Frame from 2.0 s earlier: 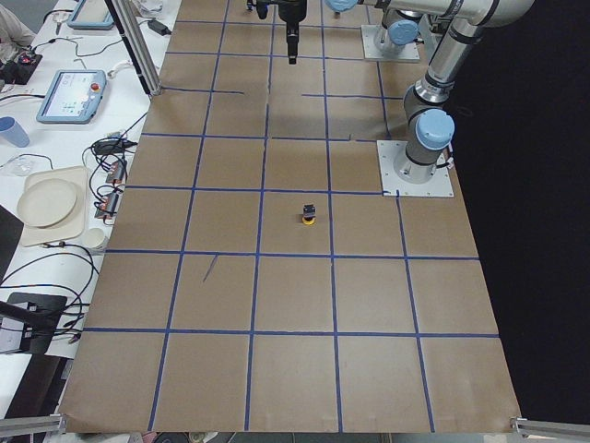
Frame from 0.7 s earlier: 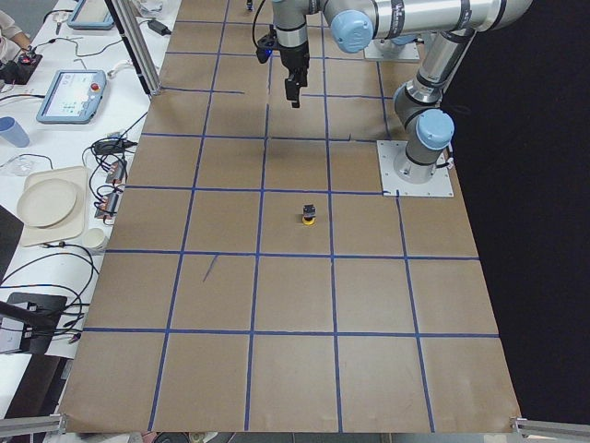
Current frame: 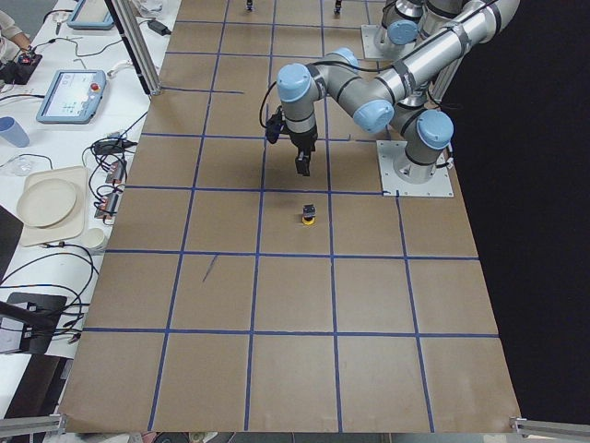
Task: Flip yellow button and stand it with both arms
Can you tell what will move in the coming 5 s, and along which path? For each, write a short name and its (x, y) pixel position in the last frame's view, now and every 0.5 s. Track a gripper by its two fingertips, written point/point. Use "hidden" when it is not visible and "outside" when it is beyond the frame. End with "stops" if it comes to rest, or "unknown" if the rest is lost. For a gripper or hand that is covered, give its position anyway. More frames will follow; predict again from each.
yellow push button with black body: (309, 215) (309, 215) (309, 215) (309, 215) (309, 215) (309, 215) (306, 214) (303, 201) (296, 155) (283, 92) hidden
robot's left gripper: (308, 174)/(313, 152) (310, 204)/(312, 182) (308, 217)/(309, 195) (310, 220)/(311, 200) (311, 219)/(312, 203) (312, 221)/(313, 206) (312, 218)/(312, 210) (306, 207)/(307, 199) (300, 154)/(301, 145) (287, 89)/(289, 80) (282, 23)/(283, 12)

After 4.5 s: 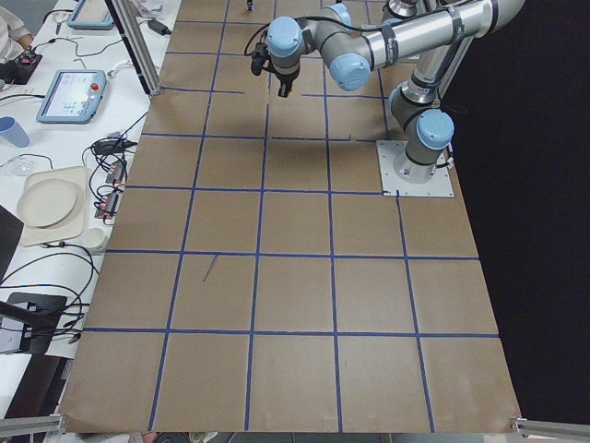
robot's left gripper: (287, 92)/(289, 83) (282, 26)/(283, 15) outside outside outside stops

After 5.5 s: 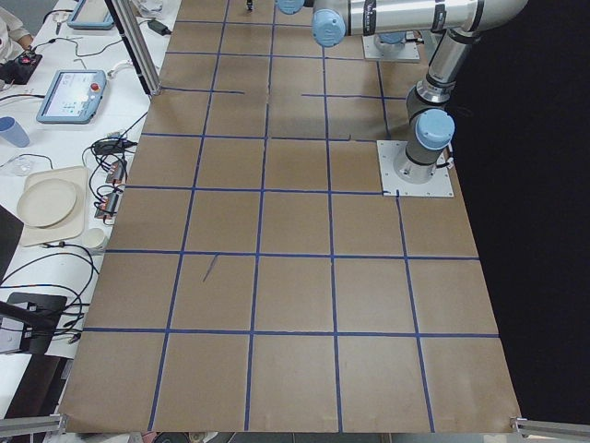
robot's left gripper: outside outside outside outside outside (266, 10)/outside (263, 35)/(263, 9) (268, 54)/(272, 34) (276, 70)/(280, 53) (270, 70)/(275, 52) (266, 67)/(271, 50)
robot's right gripper: outside outside outside outside outside outside outside outside outside (288, 1)/outside (289, 4)/(290, 0)

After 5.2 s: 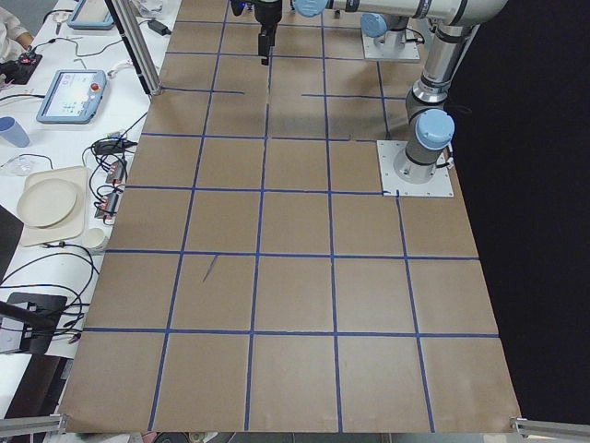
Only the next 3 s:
robot's right gripper: (290, 4)/(290, 0) (290, 5)/outside (290, 5)/outside outside outside outside outside

